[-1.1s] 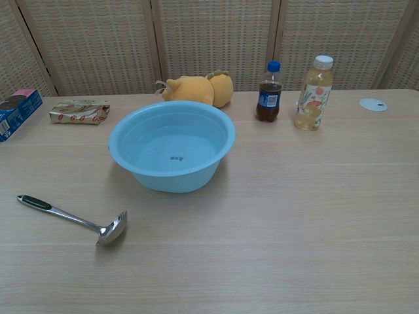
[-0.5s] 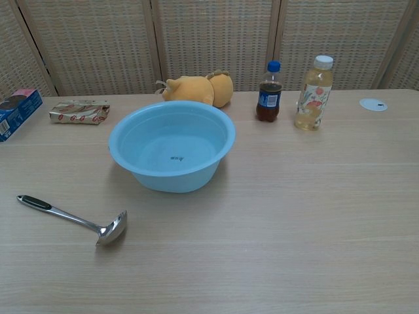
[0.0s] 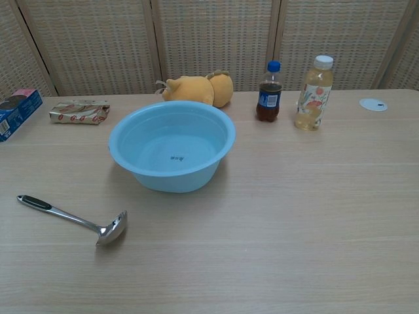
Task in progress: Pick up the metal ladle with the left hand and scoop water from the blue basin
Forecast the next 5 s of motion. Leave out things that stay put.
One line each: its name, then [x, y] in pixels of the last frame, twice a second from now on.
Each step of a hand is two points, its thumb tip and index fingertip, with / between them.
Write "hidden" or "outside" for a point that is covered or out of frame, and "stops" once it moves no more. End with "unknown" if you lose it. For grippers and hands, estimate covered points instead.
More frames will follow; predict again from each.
metal ladle with black handle: [79, 220] [79, 220] [79, 220] [79, 220] [79, 220] [79, 220] [79, 220] [81, 217] [88, 194] [101, 154] [126, 118]
left robot hand: outside [0, 181]/[29, 158] [19, 200]/[37, 182] [30, 207]/[43, 192] [34, 211]/[45, 199] [38, 212]/[48, 201] [39, 210]/[47, 201] [37, 202]/[44, 193] [38, 172]/[44, 163] [49, 131]/[56, 123] [75, 95]/[81, 87]

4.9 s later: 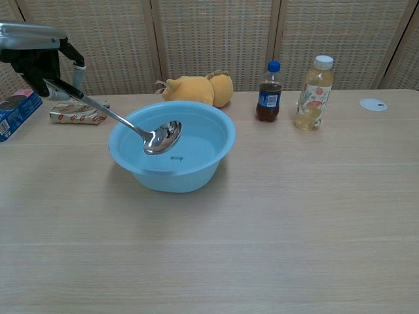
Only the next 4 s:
metal ladle with black handle: [121, 120] [144, 107] [156, 121] [158, 128] [164, 133] [161, 134] [164, 125] [164, 108] [148, 90]
left robot hand: [69, 97]/[76, 90] [96, 85]/[101, 78] [118, 94]/[124, 87] [120, 97]/[127, 91] [126, 103]/[132, 96] [126, 103]/[133, 96] [128, 95]/[134, 88] [122, 81]/[128, 73] [105, 63]/[111, 55]

